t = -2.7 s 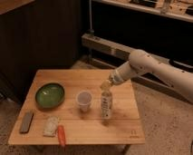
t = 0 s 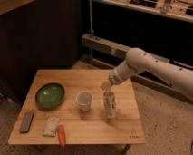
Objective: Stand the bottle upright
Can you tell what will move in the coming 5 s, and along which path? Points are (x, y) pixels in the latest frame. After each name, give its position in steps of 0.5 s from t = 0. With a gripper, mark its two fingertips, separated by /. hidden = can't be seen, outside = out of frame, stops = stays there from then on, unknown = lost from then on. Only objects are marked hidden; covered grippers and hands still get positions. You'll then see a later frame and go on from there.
clear plastic bottle with white label: (109, 103) (109, 102) (109, 101) (108, 100) (108, 99) (108, 99) (108, 99) (109, 100) (109, 100) stops
robot's right gripper: (101, 87)/(102, 87) (100, 86)/(101, 85) (100, 85)/(100, 84) (99, 85)/(99, 83) (100, 85)/(100, 84) (100, 85)/(101, 84) (101, 85)/(101, 84) (102, 86)/(102, 85) stops

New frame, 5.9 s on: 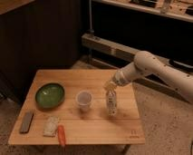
clear plastic bottle with white label: (111, 101) (109, 99) (107, 97) (106, 95) (105, 94) (105, 94) (105, 93) (104, 93) (104, 92) stops
robot's right gripper: (103, 88)/(104, 86) (101, 86)/(102, 84) (100, 84)/(100, 82) (99, 82)/(99, 81) (99, 82)/(99, 81) (99, 82)/(99, 81) (100, 82)/(100, 81) (100, 83)/(100, 81) stops

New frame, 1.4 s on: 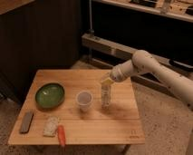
clear plastic bottle with white label: (106, 95) (105, 94) (105, 94) (105, 93) (104, 93) (104, 92) (103, 92) (103, 92) (103, 91) stops

